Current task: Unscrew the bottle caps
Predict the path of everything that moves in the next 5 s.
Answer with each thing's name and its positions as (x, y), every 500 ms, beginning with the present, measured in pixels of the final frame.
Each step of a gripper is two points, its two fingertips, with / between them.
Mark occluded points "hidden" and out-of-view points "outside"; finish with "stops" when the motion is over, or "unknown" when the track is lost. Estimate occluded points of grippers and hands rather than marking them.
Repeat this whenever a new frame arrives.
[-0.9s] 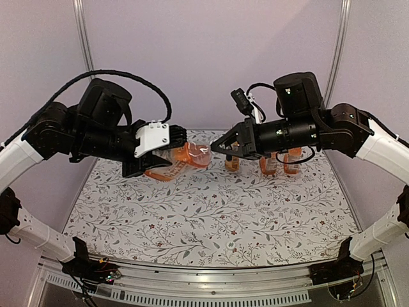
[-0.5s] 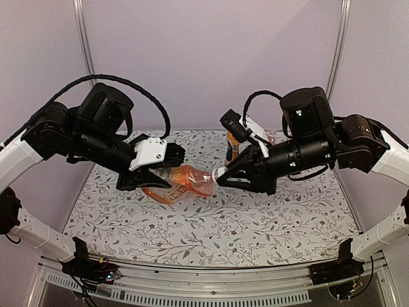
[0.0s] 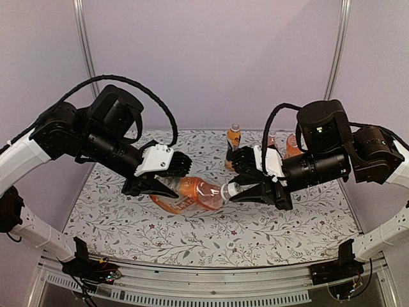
wide clear bottle with orange label: (189, 194) (179, 201) (174, 197) (197, 170) (209, 159) (210, 160) (213, 167) (216, 174) (217, 176) (221, 172) (275, 176)
white bottle cap: (234, 190) hidden (242, 175) hidden hidden (283, 219) stops
robot's left gripper: (179, 184)/(175, 196) (171, 190)/(167, 201) (166, 185)/(163, 196) (184, 148)/(186, 158) (202, 152)/(205, 161) (203, 151)/(206, 159) (206, 158)/(208, 166) (210, 167)/(211, 176) (211, 167)/(212, 176) (206, 153)/(211, 185) (181, 139)/(193, 173)
robot's right gripper: (232, 195)/(232, 186) (244, 195)/(242, 185) (241, 178)/(241, 170) (290, 203)/(295, 201) (281, 221)/(287, 221) (275, 221)/(293, 220) (266, 182)/(279, 175) (251, 162)/(255, 144) (246, 161)/(248, 150) (245, 154)/(246, 149) (282, 155)/(289, 154)

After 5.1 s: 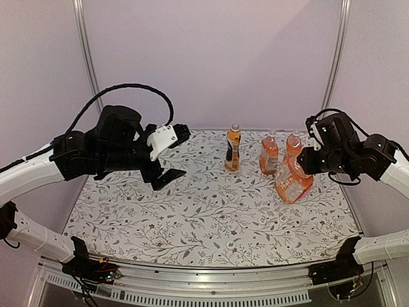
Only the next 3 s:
wide clear bottle with orange label: (294, 179) (340, 173) (335, 166) (323, 160) (318, 156) stops
robot's left gripper: (170, 140)/(184, 172) (133, 142)/(153, 166) (108, 155)/(131, 167) (98, 163)/(121, 172) (96, 164)/(118, 173) (96, 164)/(119, 173) (93, 168)/(116, 175)
robot's right gripper: (300, 159)/(307, 158) (344, 150)/(351, 151) (340, 144)/(346, 145) (327, 138)/(333, 140) (321, 134)/(327, 136) (314, 131)/(334, 136) (318, 124)/(340, 130)

